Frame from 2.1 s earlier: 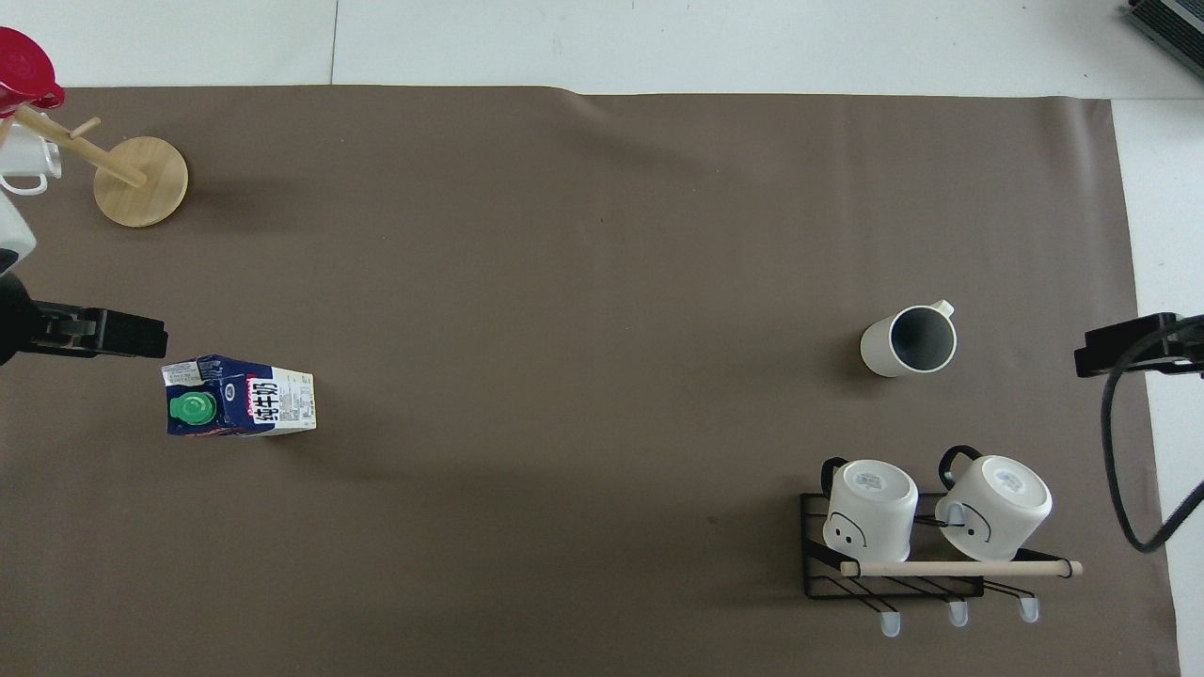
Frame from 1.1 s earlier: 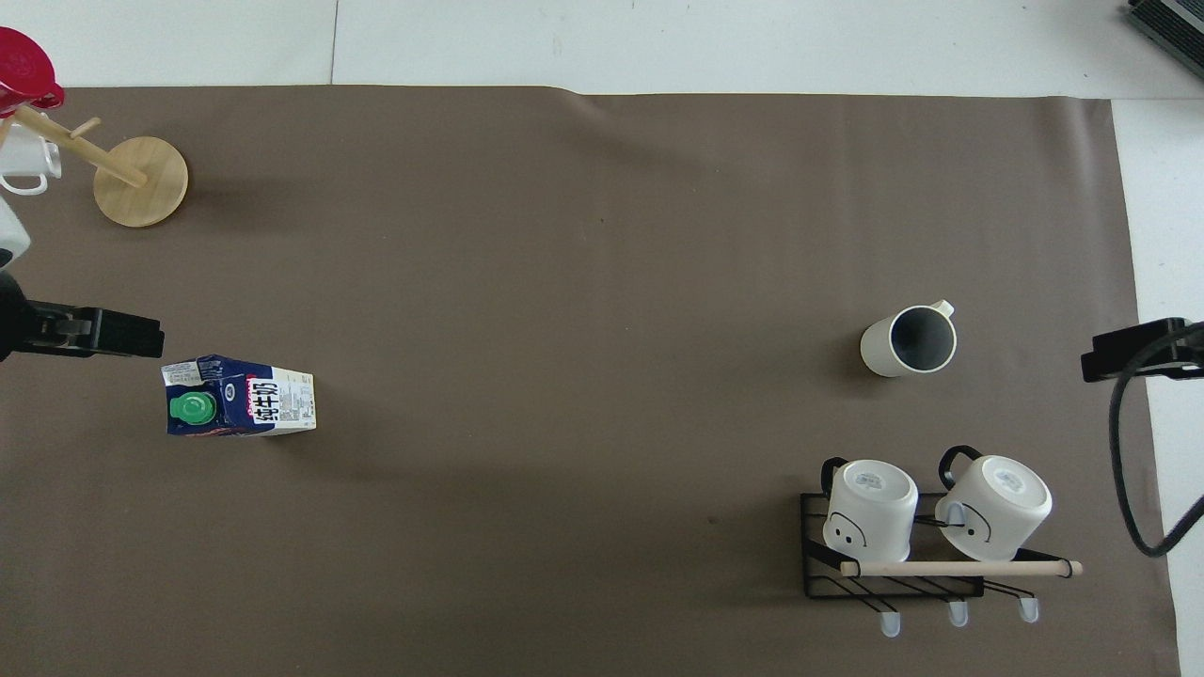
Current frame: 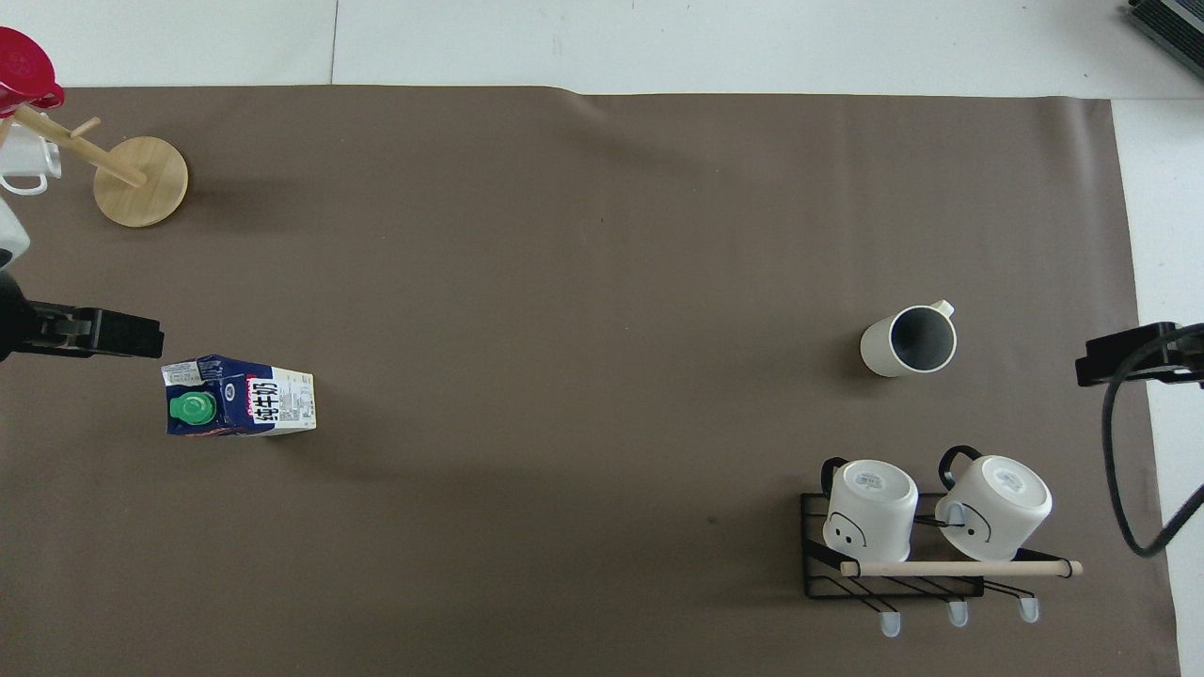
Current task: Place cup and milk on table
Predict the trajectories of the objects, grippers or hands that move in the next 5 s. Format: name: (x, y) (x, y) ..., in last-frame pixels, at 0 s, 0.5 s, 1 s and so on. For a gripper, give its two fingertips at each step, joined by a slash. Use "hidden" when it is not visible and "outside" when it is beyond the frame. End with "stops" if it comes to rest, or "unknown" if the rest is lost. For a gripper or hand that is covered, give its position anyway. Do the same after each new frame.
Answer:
robot's right gripper: (1202, 374)/(1088, 372) (1202, 373)/(1088, 371) (1202, 373)/(1088, 371) (1202, 373)/(1088, 371) (1202, 367)/(1087, 365) (1186, 343)/(1073, 341) (1083, 314)/(988, 314) (982, 299)/(902, 302) (943, 318)/(871, 321) (923, 327)/(855, 330) (904, 329)/(865, 331)

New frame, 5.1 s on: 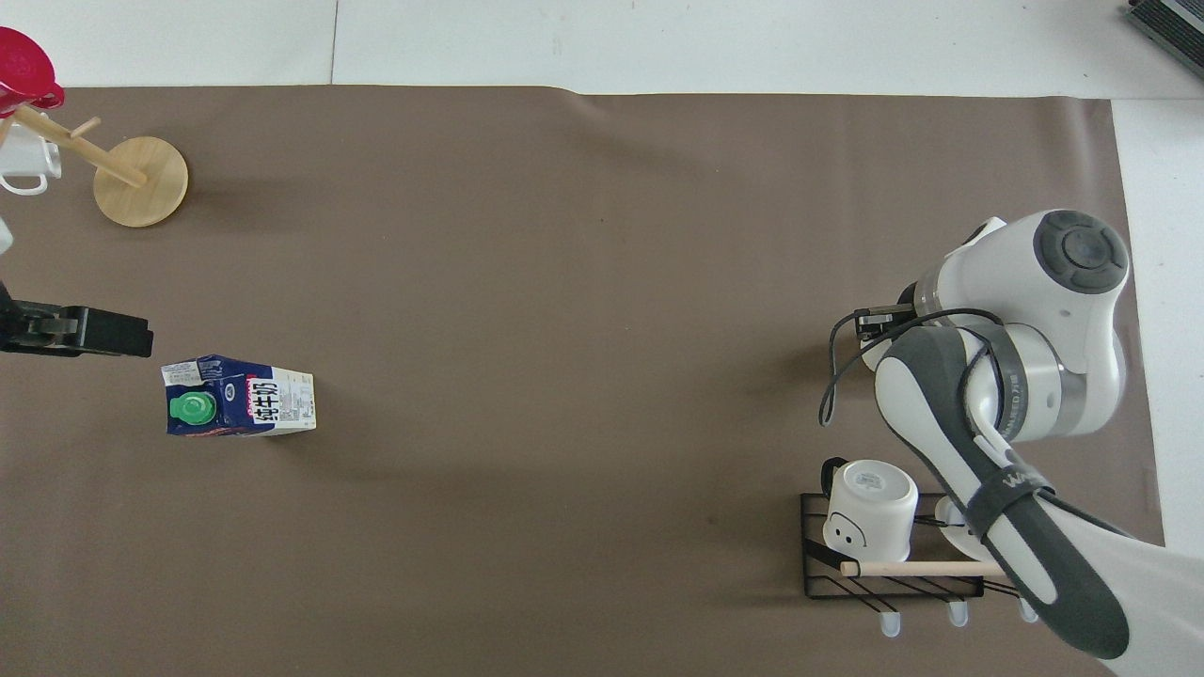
white cup with dark interior: (909, 340) (906, 337) (894, 324) (848, 320) (762, 347) (704, 372) hidden hidden hidden hidden (608, 408)
robot's left gripper: (139, 342)/(30, 338) (139, 343)/(30, 339) (144, 356)/(35, 352) (144, 357)/(34, 352) (145, 364)/(34, 359) (157, 393)/(50, 389) (197, 390)/(100, 385) (217, 388)/(125, 384) (231, 395)/(142, 391) (230, 388)/(141, 385) (239, 388)/(153, 385)
robot's right gripper: (901, 329)/(867, 331) (885, 329)/(881, 329) (877, 315)/(873, 314) (836, 298)/(833, 297) (729, 334)/(725, 333) (638, 368)/(634, 366) (589, 385)/(586, 383) (593, 389)/(590, 387) (594, 398)/(581, 393) (624, 390)/(559, 365) (716, 345)/(639, 321)

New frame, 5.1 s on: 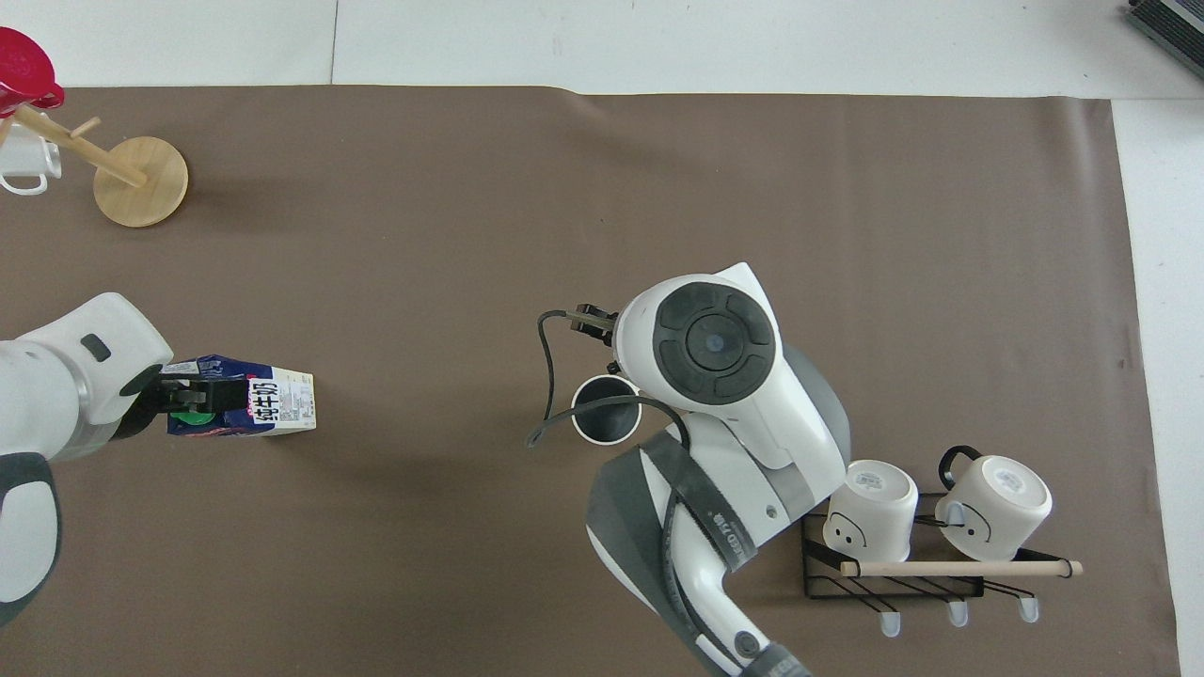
blue milk carton with green cap: (239, 397) (239, 397) (239, 397) (239, 395) (272, 382) (315, 382) (411, 394) (474, 401) (489, 403) stops
robot's left gripper: (241, 389)/(155, 386) (244, 399)/(163, 397) (235, 398)/(185, 397) (228, 394)/(190, 393) (260, 379)/(220, 381) (345, 381)/(305, 385) (432, 391)/(394, 396) (482, 394)/(446, 399) (497, 401)/(461, 406) (507, 399)/(451, 406) (519, 395)/(438, 406)
robot's right gripper: (726, 344)/(648, 321) (816, 335)/(730, 315) (977, 353)/(879, 339) (1129, 359)/(1022, 352) outside/(1093, 355) outside/(1090, 357) outside/(1092, 356) outside/(1099, 351) outside/(1101, 351) outside/(1114, 355) outside/(1104, 355)

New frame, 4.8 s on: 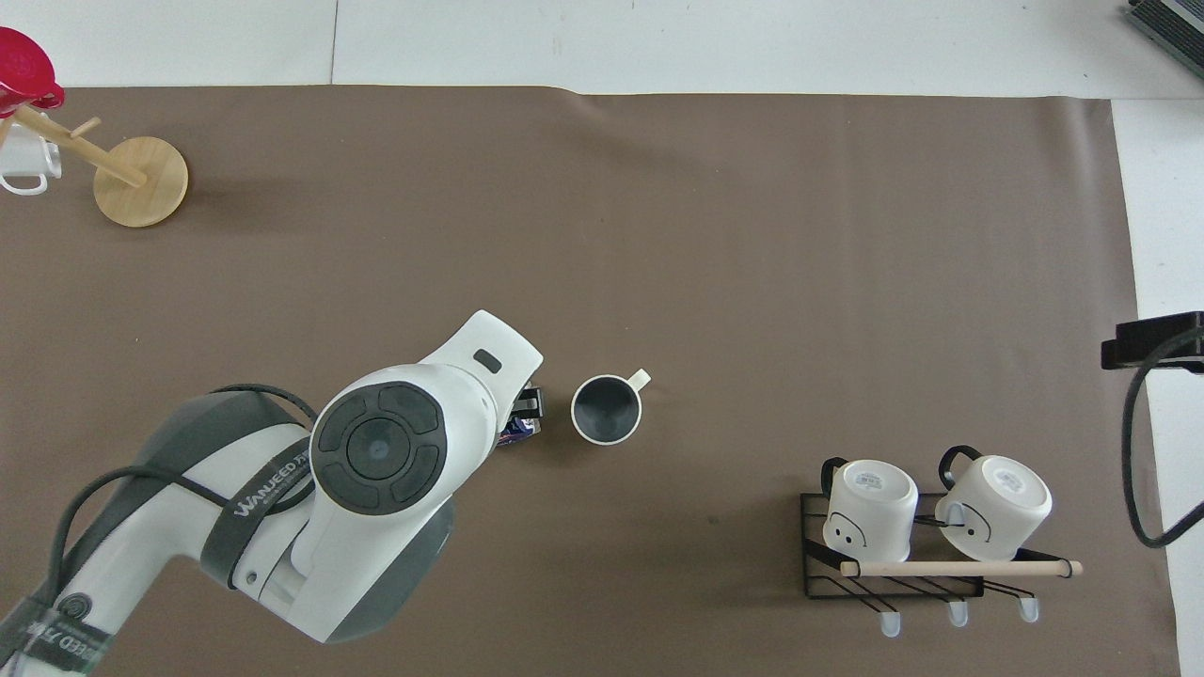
robot's left gripper: (515, 398)/(440, 407) (522, 388)/(439, 401) (463, 373)/(367, 386) (299, 359)/(193, 357) (241, 373)/(131, 369) (170, 364)/(58, 361) (144, 361)/(31, 362) (136, 362)/(21, 362) (135, 363)/(20, 363) (118, 363)/(4, 362) (167, 374)/(56, 368)

